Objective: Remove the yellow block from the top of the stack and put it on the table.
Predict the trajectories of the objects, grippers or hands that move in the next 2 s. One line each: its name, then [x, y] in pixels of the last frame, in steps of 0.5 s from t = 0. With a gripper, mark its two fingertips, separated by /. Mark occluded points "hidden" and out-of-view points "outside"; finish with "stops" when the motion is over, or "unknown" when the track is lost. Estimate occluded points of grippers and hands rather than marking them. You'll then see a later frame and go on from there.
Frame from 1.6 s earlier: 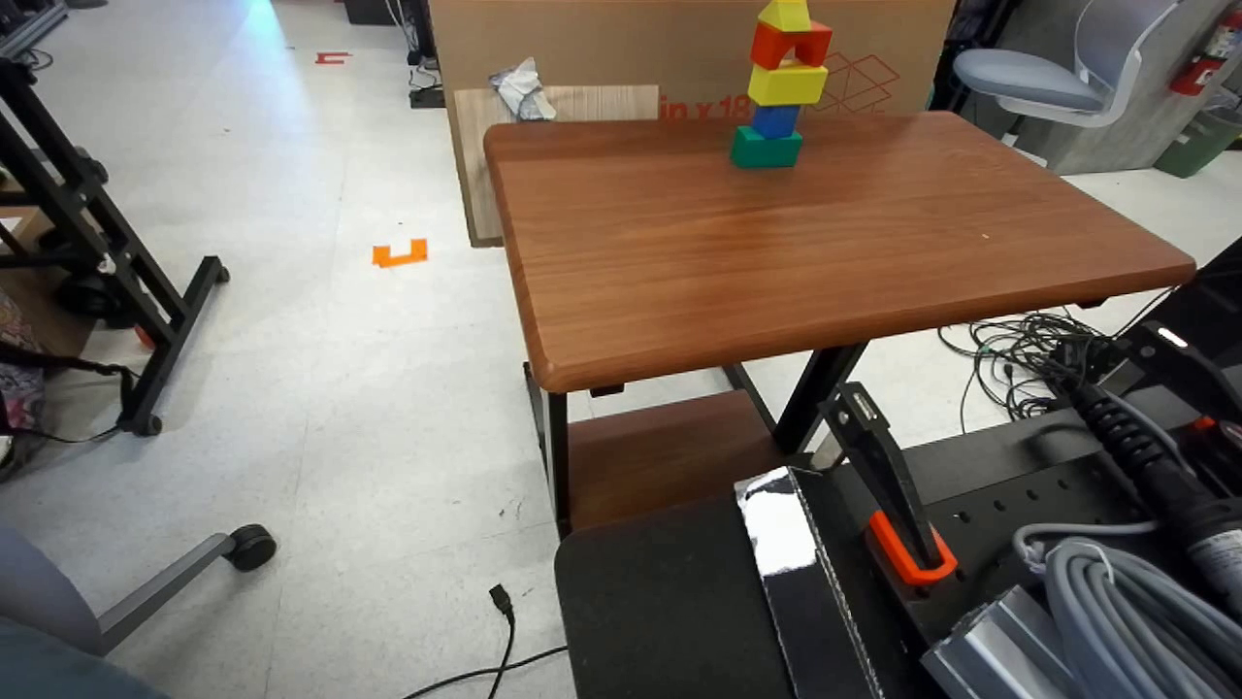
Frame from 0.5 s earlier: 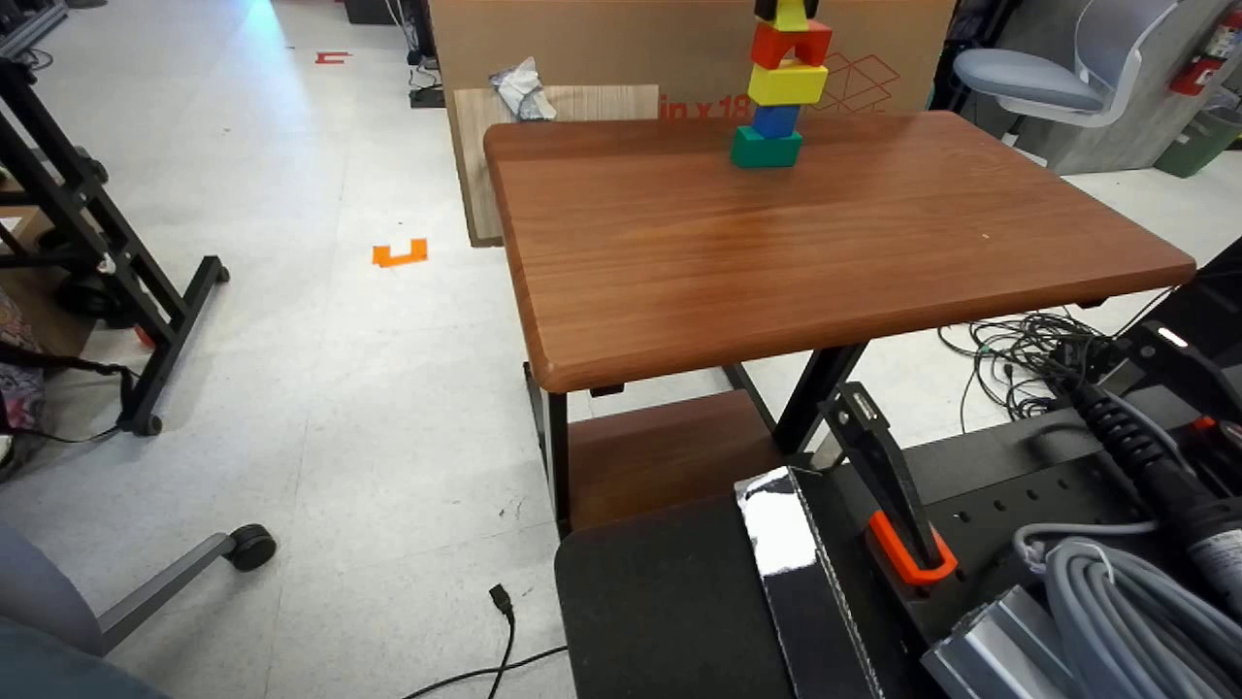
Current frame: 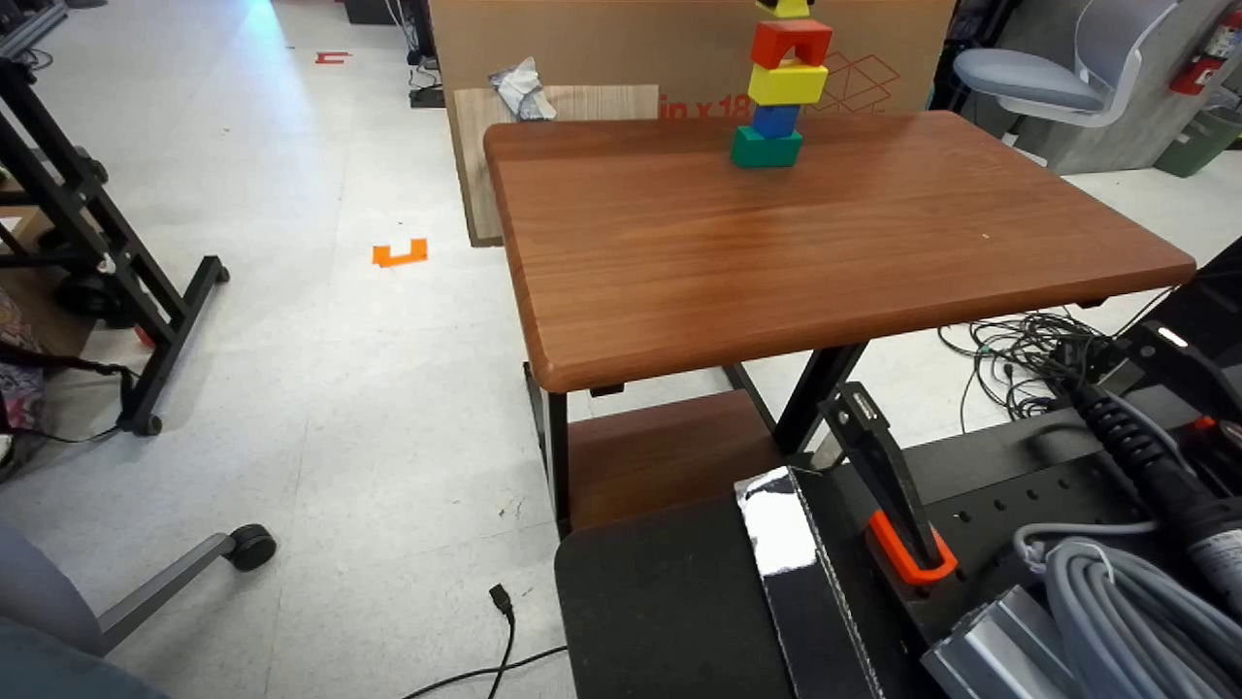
yellow triangular block: [784, 2] [777, 13] [775, 136] [769, 237] [757, 266]
black robot gripper: [767, 6]/[807, 4] [757, 20]/[802, 15] [757, 142]/[799, 136] [748, 238]/[792, 231] [730, 260]/[778, 252]

